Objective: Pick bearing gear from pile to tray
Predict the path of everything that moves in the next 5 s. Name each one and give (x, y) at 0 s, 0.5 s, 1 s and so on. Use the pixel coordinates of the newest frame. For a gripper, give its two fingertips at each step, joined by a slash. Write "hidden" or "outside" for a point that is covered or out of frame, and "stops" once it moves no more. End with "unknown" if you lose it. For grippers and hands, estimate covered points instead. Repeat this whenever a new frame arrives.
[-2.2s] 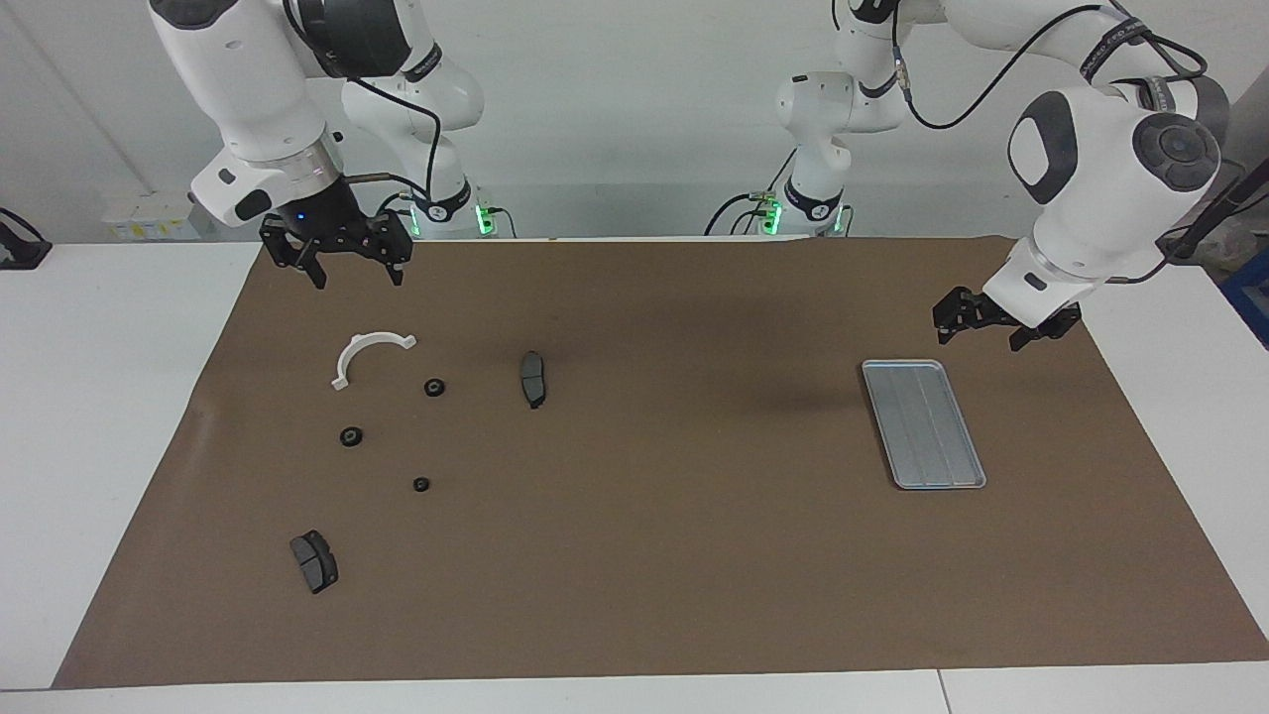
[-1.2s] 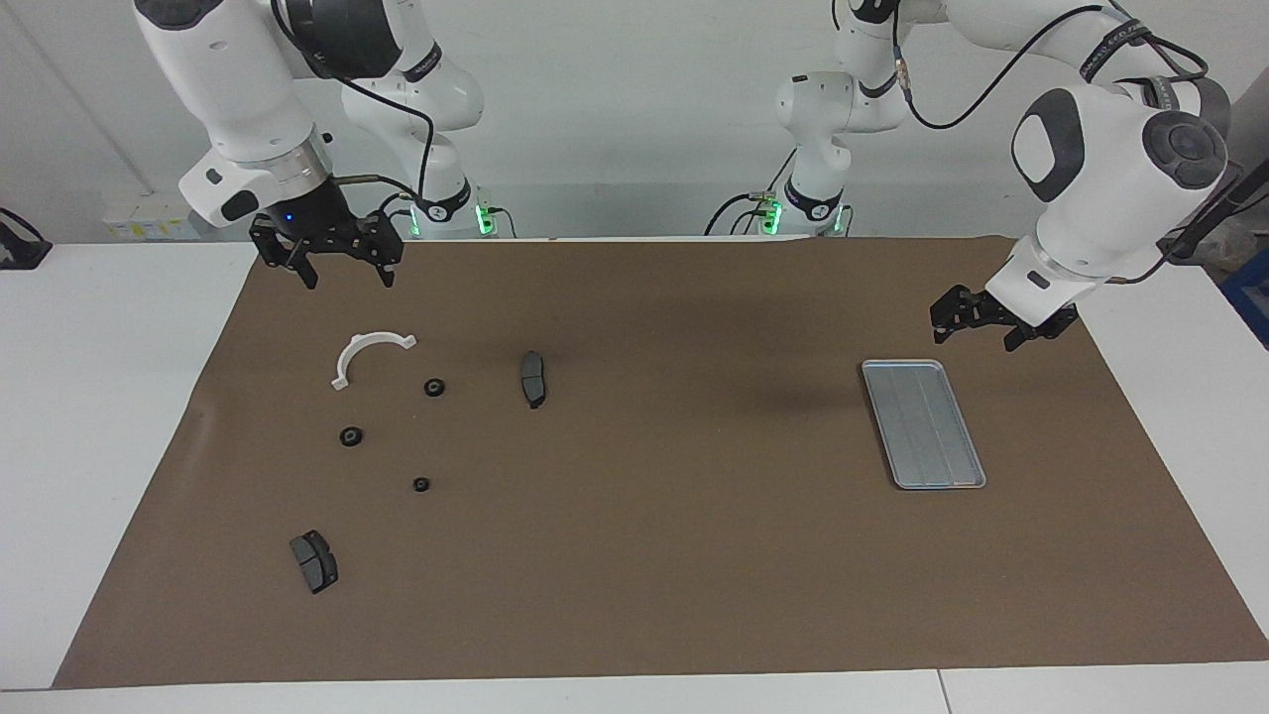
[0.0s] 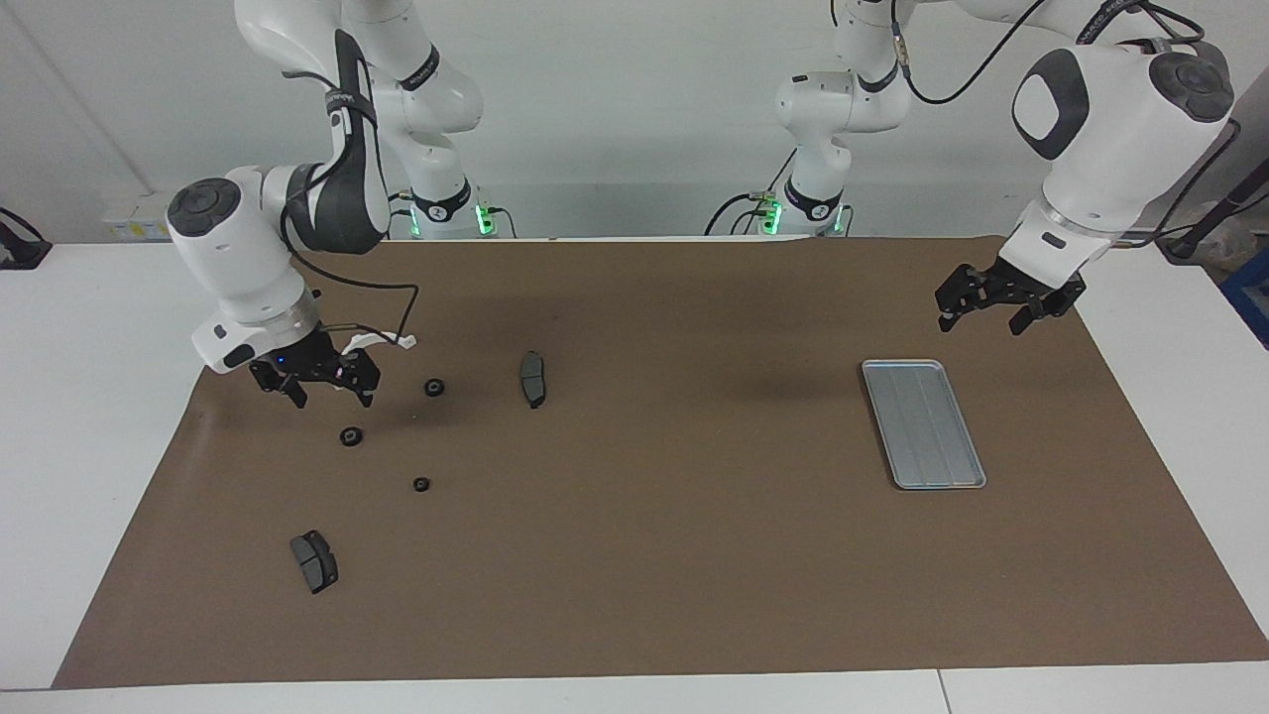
black bearing gear: (351, 436) (351, 436) (351, 436) (351, 436) (351, 436) (404, 433) (529, 423) (595, 420) (665, 411) (676, 398) (676, 397)
robot's right gripper: (311, 428)/(370, 427) (323, 438)/(379, 438) (325, 444)/(378, 444) (337, 448)/(367, 448) (345, 444)/(363, 443) (393, 440)/(411, 441) (518, 429)/(535, 432) (606, 432)/(622, 437) (666, 415)/(682, 420) (666, 404)/(681, 409) (627, 394)/(678, 410)

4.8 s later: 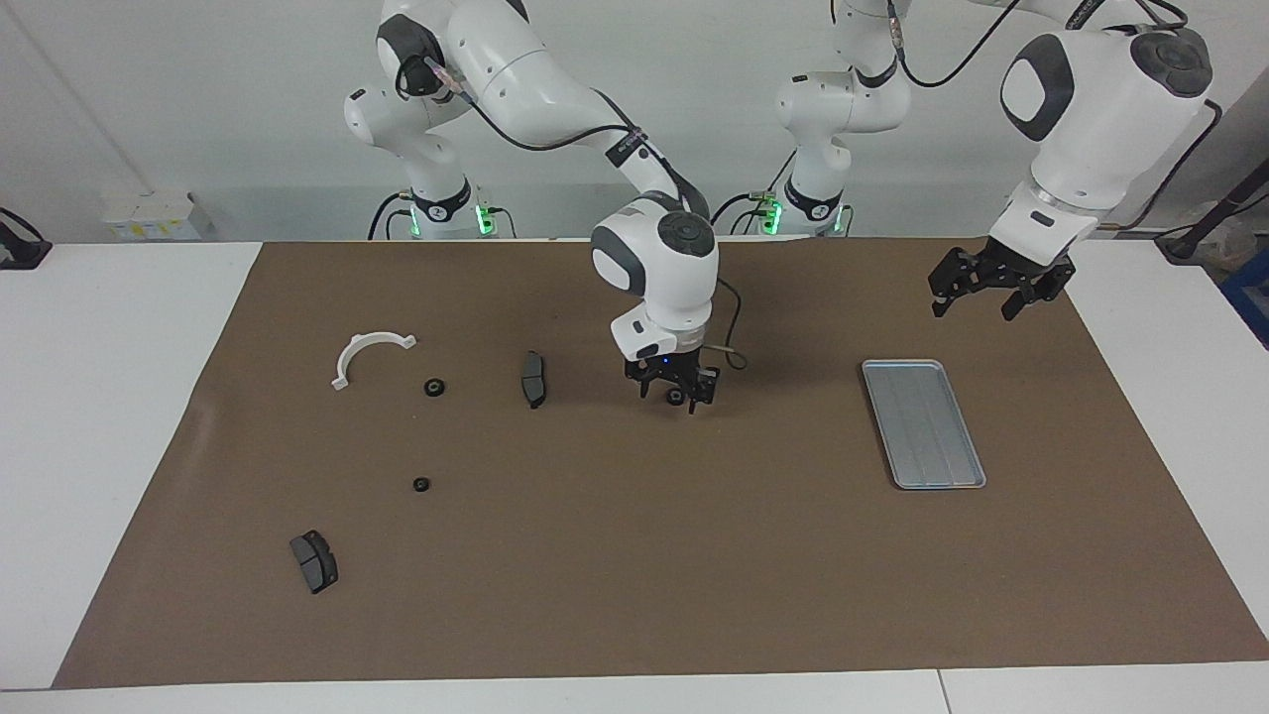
black bearing gear: (676, 397) (676, 397) (676, 397) (676, 397) (676, 397) (676, 397) (676, 397) (676, 397) (678, 397) (678, 397) (818, 427)
black bearing gear: (434, 387) (434, 387) (434, 387) (434, 387) (434, 387) (434, 387) (434, 387) (432, 393) (437, 390) (444, 383) (523, 387)
robot's left gripper: (944, 311)/(1008, 313) (873, 334)/(934, 332) (734, 373)/(793, 369) (669, 407)/(723, 403) (653, 402)/(703, 400) (653, 403)/(691, 402) (658, 407)/(691, 406) (664, 407)/(689, 406) (669, 407)/(687, 406) (678, 407)/(696, 406) (812, 437)/(830, 433)
robot's right gripper: (651, 398)/(690, 411) (550, 383)/(604, 397) (470, 375)/(524, 380) (429, 382)/(481, 384) (415, 383)/(467, 385) (418, 385)/(453, 386) (427, 388)/(445, 388) (423, 392)/(443, 393) (438, 384)/(458, 384) (446, 384)/(467, 385) (515, 384)/(535, 387)

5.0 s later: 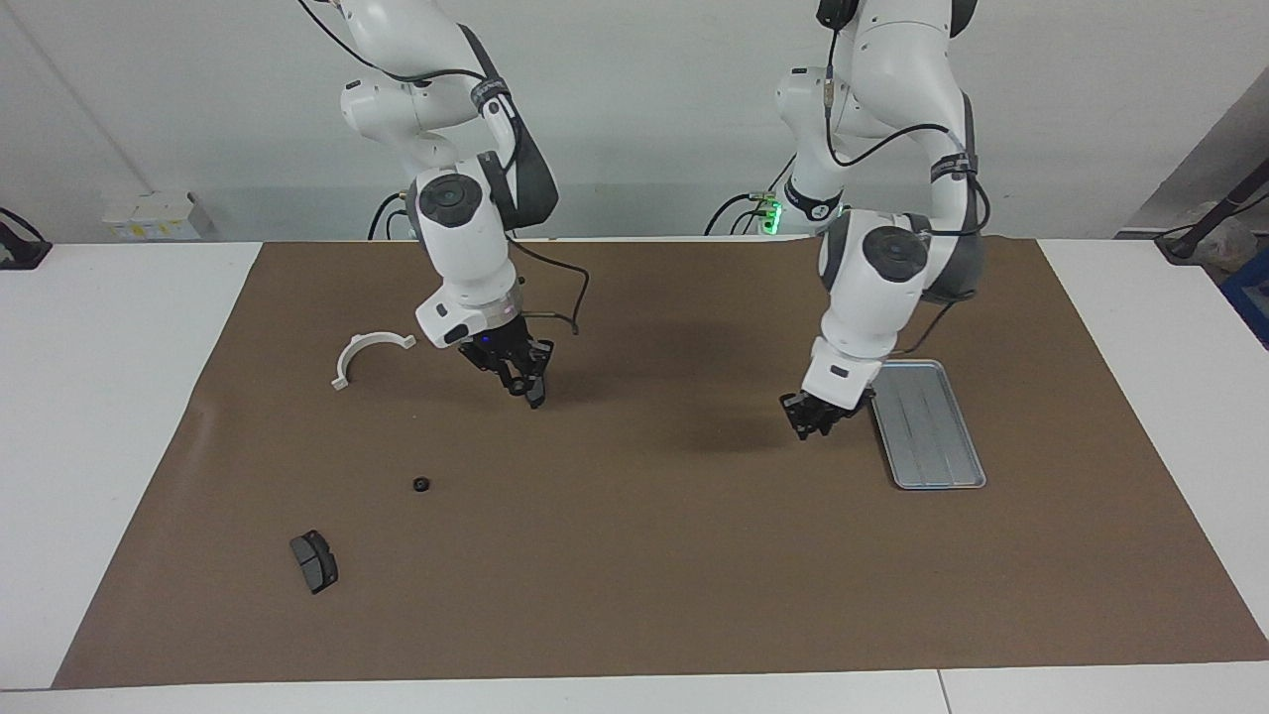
black bearing gear: (811, 426) (924, 430) (915, 429) stops
black bearing gear: (517, 387) (605, 387) (644, 395) (667, 397) stops
robot's left gripper: (801, 435)/(819, 431) (925, 442)/(942, 438) (910, 444)/(939, 439) (850, 448)/(878, 441) (747, 450)/(771, 444) (673, 438)/(698, 435) (655, 420)/(679, 419) (647, 408)/(672, 407) (648, 401)/(672, 401) (650, 401)/(668, 401) (659, 407)/(678, 407)
robot's right gripper: (509, 384)/(529, 387) (598, 386)/(618, 390) (660, 394)/(679, 400) (655, 394)/(683, 404) (571, 411)/(623, 426) (468, 431)/(525, 437) (399, 456)/(454, 463) (398, 479)/(443, 486) (406, 481)/(439, 486) stops

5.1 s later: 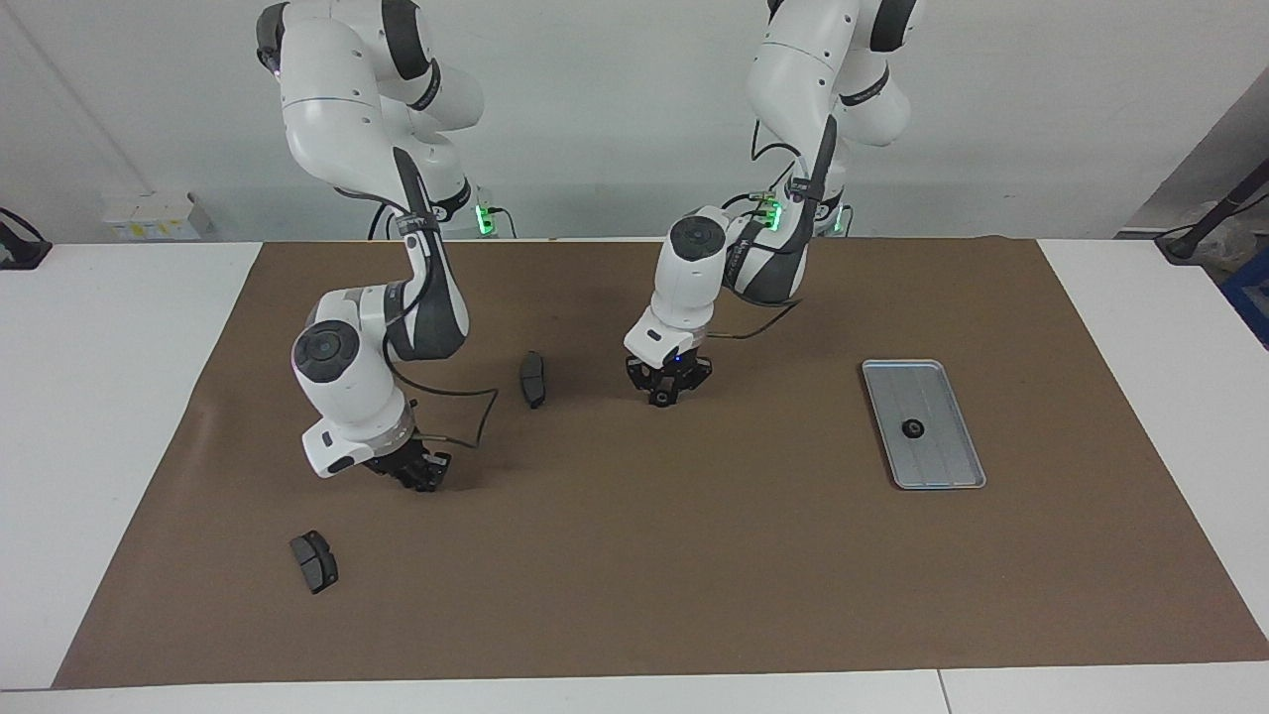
black bearing gear: (660, 397) (828, 441) (913, 434) (946, 425) stops
small black bearing gear: (422, 484) (432, 480) (529, 453) (634, 413) (655, 412) stops
robot's left gripper: (677, 415)/(696, 414) (823, 451)/(842, 447) (930, 438)/(949, 436) (938, 422)/(961, 423) (925, 428)/(971, 427) (804, 441)/(849, 433) (699, 436)/(743, 431) (661, 443)/(700, 441) (635, 430)/(672, 430) (635, 423)/(667, 424) (640, 420)/(663, 421)
robot's right gripper: (412, 486)/(426, 488) (423, 482)/(437, 485) (548, 446)/(562, 449) (638, 413)/(651, 416) (643, 409)/(667, 414) (591, 416)/(643, 429) (473, 402)/(528, 414) (364, 362)/(427, 370) (300, 301)/(374, 302) (299, 280)/(373, 278) (308, 277)/(382, 275)

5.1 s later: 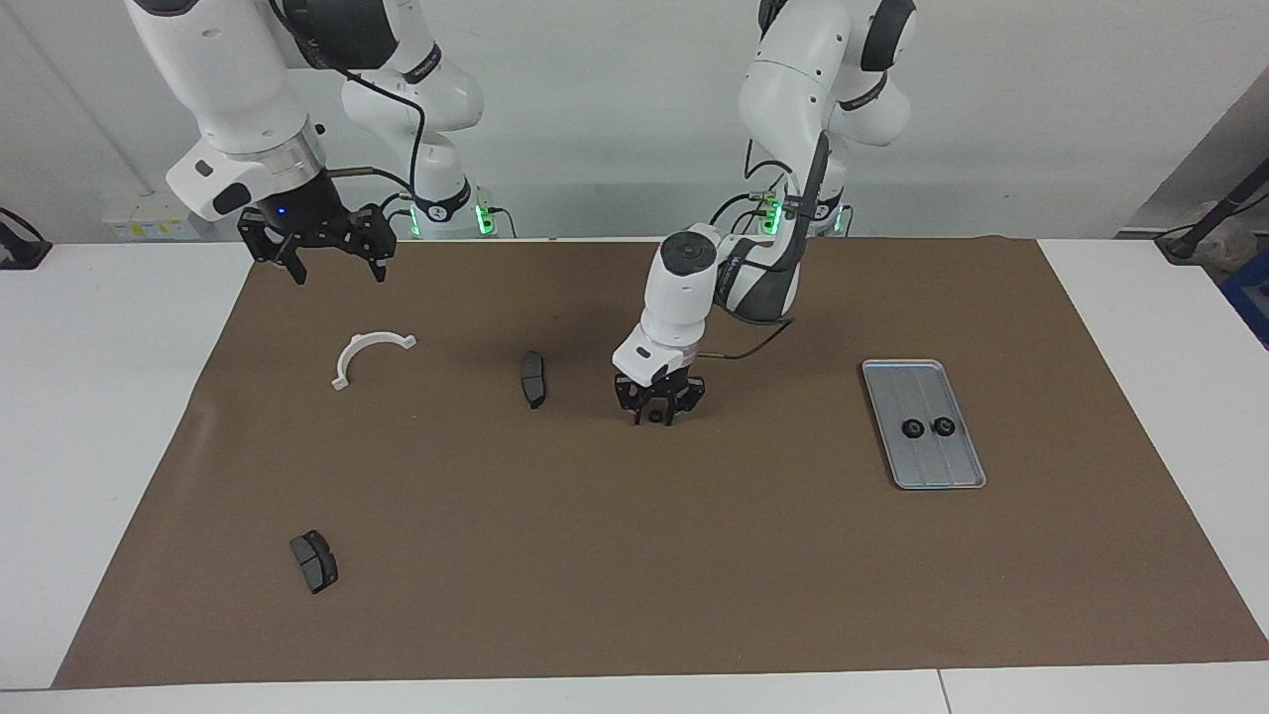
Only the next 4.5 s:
small black bearing gear: (656, 416) (659, 417) (680, 422) (787, 429) (889, 418) (914, 398) stops
robot's left gripper: (641, 420)/(663, 421) (647, 421)/(661, 421) (697, 435)/(711, 433) (847, 442)/(862, 439) (904, 406)/(918, 407) (910, 391)/(932, 394) (925, 375)/(981, 380) (950, 311)/(1011, 313) (971, 263)/(1038, 265) (971, 267)/(1037, 269)

